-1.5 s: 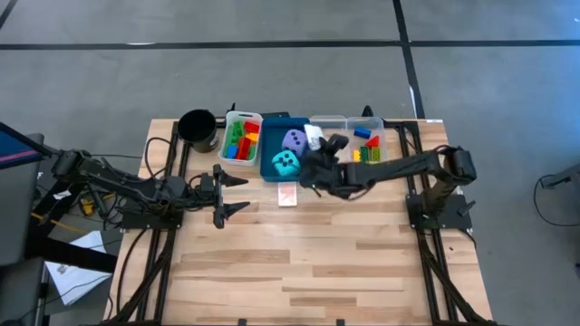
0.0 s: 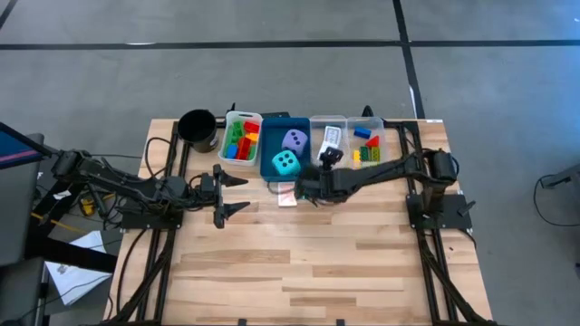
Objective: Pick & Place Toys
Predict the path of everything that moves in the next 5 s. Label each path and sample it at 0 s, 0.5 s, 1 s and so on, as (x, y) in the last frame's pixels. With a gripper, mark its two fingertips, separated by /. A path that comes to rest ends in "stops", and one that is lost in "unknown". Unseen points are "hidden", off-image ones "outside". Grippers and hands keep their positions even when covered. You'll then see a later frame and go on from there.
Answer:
red playing card box: (287, 194) (287, 194) (287, 194) (287, 194) (287, 194) (287, 194) (288, 204) (290, 220) (291, 236) (285, 234) (279, 231)
robot's left gripper: (249, 182)/(251, 202) (249, 181)/(251, 201) (249, 181)/(251, 201) (264, 198)/(267, 216) (280, 204)/(285, 215) (287, 201)/(287, 201) (284, 203)/(284, 203) (286, 227)/(286, 227) (276, 243)/(276, 243) (260, 235)/(260, 235) (262, 233)/(262, 233)
robot's right gripper: (316, 164)/(321, 153) (297, 218)/(304, 205) (294, 238)/(301, 225) (298, 245)/(304, 230) (301, 245)/(307, 231) (304, 240)/(310, 226) stops

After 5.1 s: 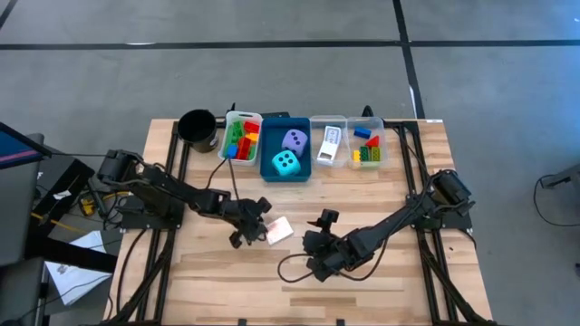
red playing card box: (278, 231) (278, 230) (277, 230) (277, 230) (277, 229) (277, 226) (276, 223) (276, 220) stops
robot's left gripper: (265, 232)/(265, 232) (269, 229)/(269, 229) (280, 246)/(280, 246) (277, 250)/(277, 250) (270, 246)/(270, 246) (266, 234)/(266, 234) (263, 233)/(263, 233) (264, 239)/(264, 239) (263, 233)/(264, 233) stops
robot's right gripper: (303, 236)/(308, 222) (299, 242)/(301, 228) (297, 243)/(299, 228) (297, 242)/(300, 228) (297, 242)/(300, 228) (297, 242)/(300, 228) (297, 243)/(300, 228) (292, 237)/(296, 223) (297, 231)/(300, 215) (297, 225)/(302, 205) (296, 228)/(301, 207)

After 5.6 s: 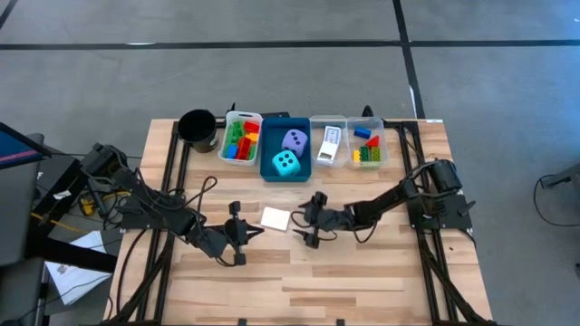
red playing card box: (275, 218) (275, 218) (275, 218) (266, 219) (263, 219) (264, 219) (267, 206) (266, 203) (263, 209) (290, 188) (321, 158)
robot's right gripper: (293, 229)/(299, 207) (288, 229)/(292, 207) (284, 226)/(288, 204) (266, 239)/(269, 217) (267, 231)/(272, 212) (265, 233)/(269, 213) (268, 225)/(275, 206) (269, 227)/(275, 211) (274, 216)/(275, 213) (301, 198)/(302, 195) (324, 168)/(327, 166)

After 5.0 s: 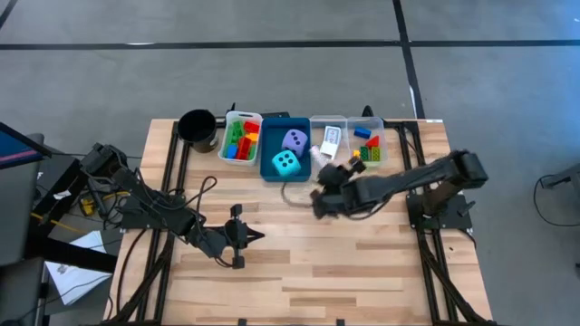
red playing card box: (321, 158) (333, 148) (339, 142) stops
robot's left gripper: (264, 235)/(264, 235) (264, 235)/(264, 235) (264, 235)/(264, 235) (272, 235)/(272, 235) (248, 215)/(248, 218) (234, 213)/(233, 217) (238, 208)/(237, 214) (242, 198)/(241, 204) stops
robot's right gripper: (324, 168)/(327, 166) (337, 143)/(343, 141) (325, 152)/(339, 143) (300, 214)/(309, 197) (334, 253)/(334, 230) (360, 247)/(357, 227) (360, 238)/(350, 220) (352, 228)/(346, 211) stops

